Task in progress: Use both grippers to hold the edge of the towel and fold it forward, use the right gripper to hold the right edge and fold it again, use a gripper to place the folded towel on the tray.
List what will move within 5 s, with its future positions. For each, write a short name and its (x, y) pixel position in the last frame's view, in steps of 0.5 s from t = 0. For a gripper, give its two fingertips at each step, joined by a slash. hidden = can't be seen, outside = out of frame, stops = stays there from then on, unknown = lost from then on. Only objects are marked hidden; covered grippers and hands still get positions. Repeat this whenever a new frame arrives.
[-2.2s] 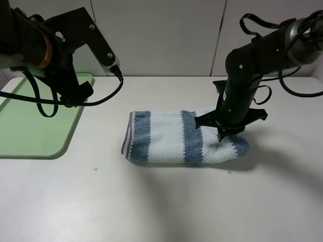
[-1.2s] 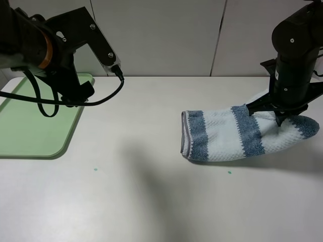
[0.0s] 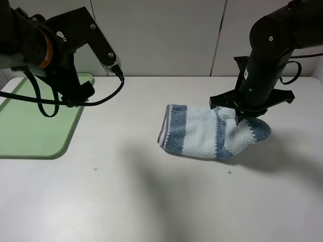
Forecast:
blue and white striped towel: (211, 131) (203, 127) (195, 124) (187, 120) (218, 131) (233, 131) (222, 129) (216, 126) (212, 119) (194, 112) (167, 107)
right gripper: (237, 125)/(240, 122) (229, 123)/(232, 120) (222, 121)/(225, 118) (214, 119)/(218, 116) (250, 127)/(253, 124) (264, 125)/(267, 122) (248, 121)/(252, 118) (242, 118)/(246, 115) (238, 111)/(242, 108) (217, 105)/(220, 102) (186, 102)/(189, 99)

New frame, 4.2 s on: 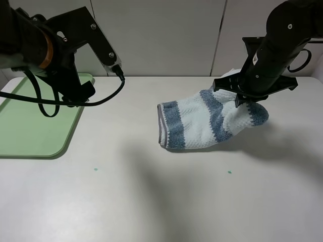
blue and white striped towel: (210, 115) (183, 110) (161, 108) (148, 109) (143, 110) (139, 113) (135, 116) (132, 118) stops
right gripper: (236, 107)/(239, 104) (204, 104)/(208, 101) (177, 102)/(180, 99) (154, 103)/(157, 99) (136, 99)/(139, 96) (131, 106)/(136, 98) (134, 119)/(142, 104) (147, 131)/(158, 110) (200, 137)/(211, 117) (254, 142)/(264, 124) (286, 145)/(296, 128)

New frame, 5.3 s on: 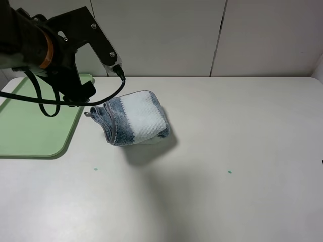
left gripper: (86, 99)/(71, 104) (86, 99)/(71, 104) (86, 99)/(71, 104) (87, 99)/(72, 104) (87, 99)/(72, 104) (93, 101)/(80, 107) (106, 84)/(99, 98) (113, 85)/(108, 102) (116, 94)/(112, 113) (119, 108)/(116, 127) (130, 116)/(126, 134)

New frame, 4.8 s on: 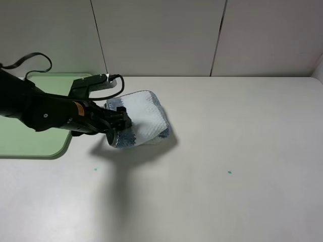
blue and white striped towel: (134, 119) (138, 118) (136, 118) (134, 119) (133, 119) (120, 114) (95, 106) (71, 102) (53, 102) (41, 103) (37, 103)
left gripper: (126, 115)/(122, 134) (133, 117)/(129, 134) (132, 121)/(130, 130) (130, 123)/(129, 128) (129, 123)/(128, 128) (115, 114)/(114, 118) (91, 103)/(90, 108) (67, 100)/(66, 104) (49, 99)/(48, 104) (37, 100)/(36, 105) (34, 100)/(32, 106)

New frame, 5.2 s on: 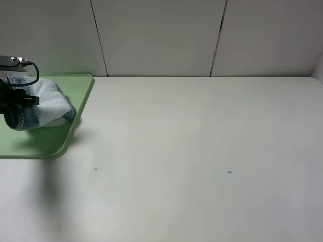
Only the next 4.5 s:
blue and white striped towel: (37, 103) (37, 107) (36, 107) (31, 112) stops
left gripper: (34, 100)/(32, 107) (36, 98)/(32, 116) (35, 96)/(31, 115) (23, 82)/(18, 98) outside outside outside outside outside outside

